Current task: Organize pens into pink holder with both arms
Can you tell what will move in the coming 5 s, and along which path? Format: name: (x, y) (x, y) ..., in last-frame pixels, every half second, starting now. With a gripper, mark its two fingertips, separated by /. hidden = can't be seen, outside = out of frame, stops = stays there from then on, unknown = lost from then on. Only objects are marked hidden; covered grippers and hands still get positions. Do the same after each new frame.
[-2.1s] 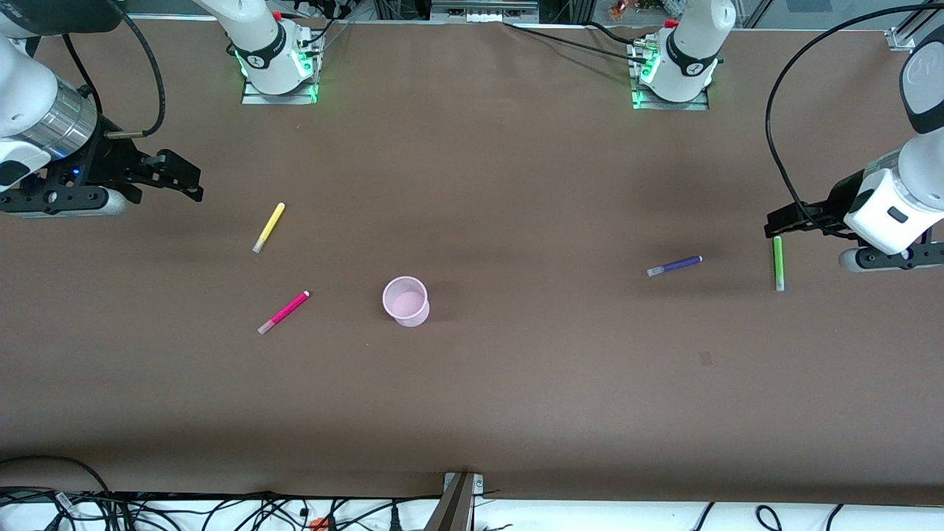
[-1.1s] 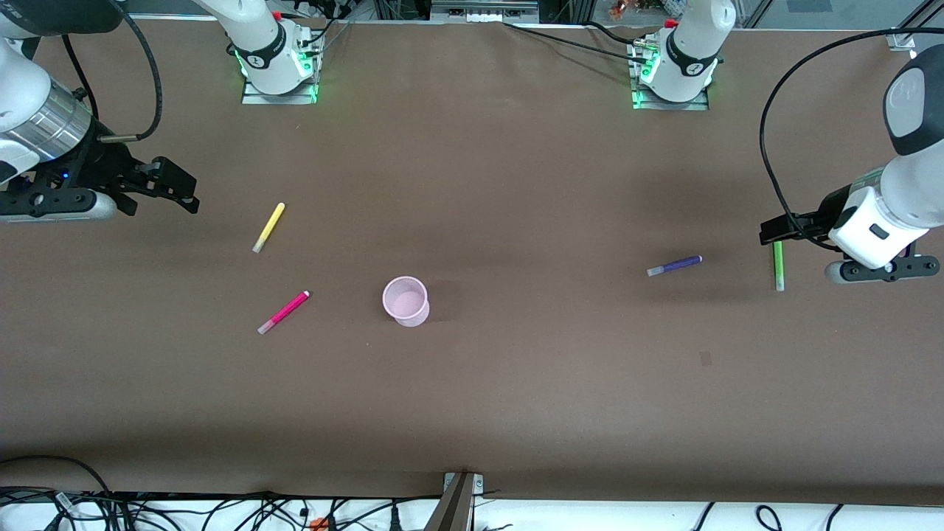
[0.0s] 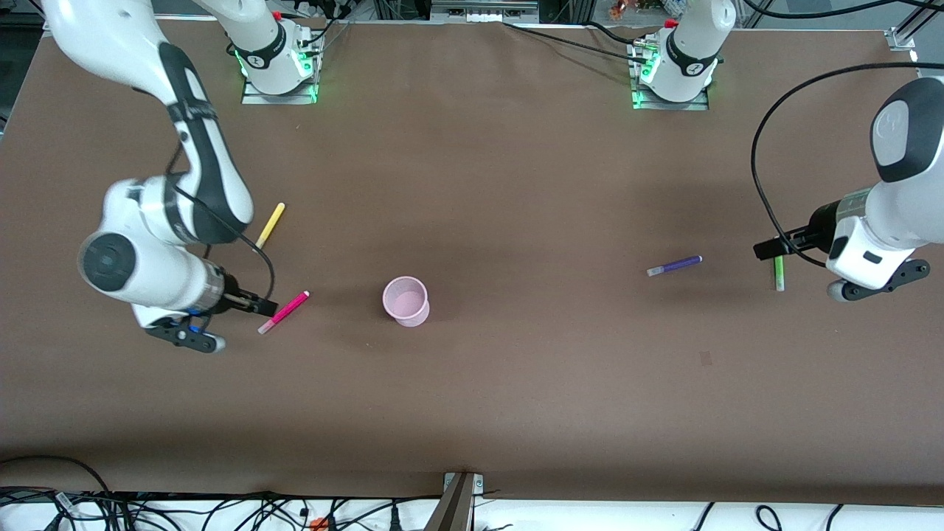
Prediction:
pink pen: (283, 313) (283, 313) (283, 313) (283, 313) (285, 315) (298, 309) (344, 295) (396, 290) (419, 296) stops
purple pen: (674, 265) (674, 265) (674, 265) (674, 265) (674, 265) (674, 265) (674, 265) (675, 267) (677, 272) (671, 279) (652, 287)
robot's left gripper: (758, 251)/(805, 235) (745, 291)/(760, 247) (722, 297)/(721, 253) (703, 292)/(690, 255) (685, 279)/(672, 244) (681, 280)/(668, 245) (680, 281)/(668, 250) (678, 276)/(673, 266) (679, 277)/(677, 270) (692, 288)/(689, 280) (673, 304)/(671, 295)
robot's right gripper: (231, 295)/(270, 308) (286, 296)/(312, 315) (286, 289)/(309, 308) (288, 292)/(308, 309) (293, 299)/(302, 306) (302, 294)/(308, 298) (353, 278)/(357, 283) (406, 278)/(408, 285) (432, 280)/(434, 287) (425, 280)/(428, 287) (396, 286)/(401, 311)

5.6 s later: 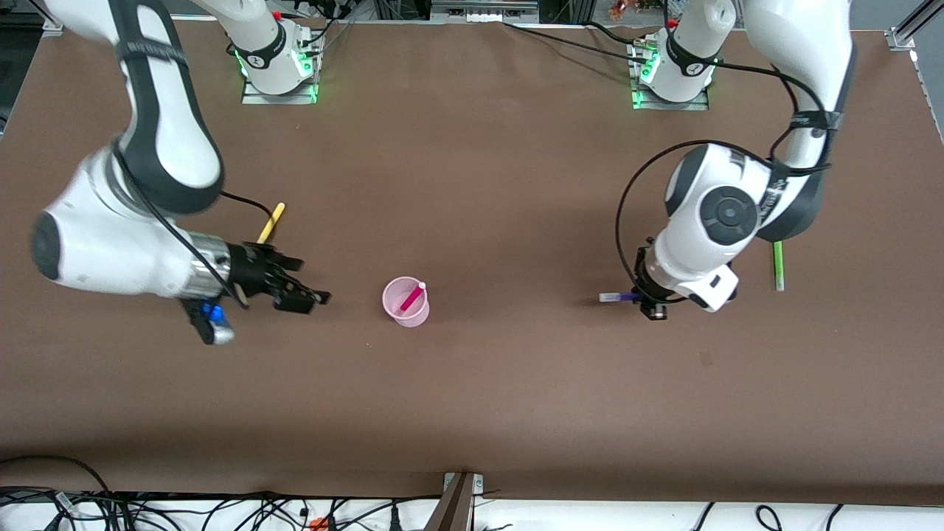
purple pen: (630, 296) (597, 295) (547, 285) (501, 288) (455, 293) (431, 303) (422, 306) stops
robot's left gripper: (634, 302)/(633, 293) (599, 302)/(598, 294) (545, 285)/(546, 277) (507, 307)/(510, 300) (454, 302)/(459, 296) (426, 307)/(432, 303) (418, 310)/(424, 307) stops
robot's right gripper: (298, 265)/(324, 294) (174, 215)/(222, 223) (132, 195)/(183, 199) (116, 198)/(169, 201) (112, 198)/(167, 201) (117, 192)/(171, 195) stops

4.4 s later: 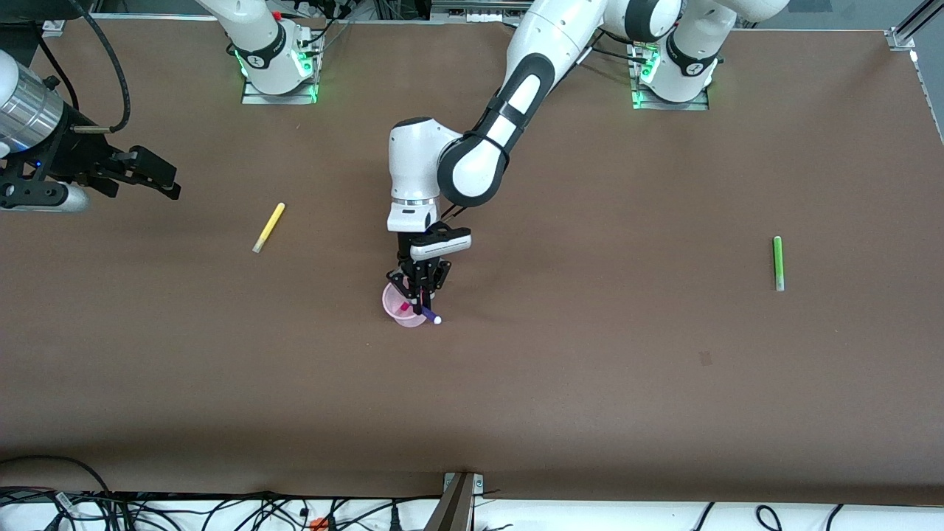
robot's left gripper: (417, 313)/(424, 311) (416, 313)/(423, 311) (404, 314)/(423, 308) (399, 323)/(429, 310) (424, 321)/(458, 297) (528, 307)/(567, 278) (677, 283)/(726, 267) (745, 268)/(797, 268) (791, 267)/(842, 267) (802, 270)/(848, 269) (803, 271)/(852, 270)

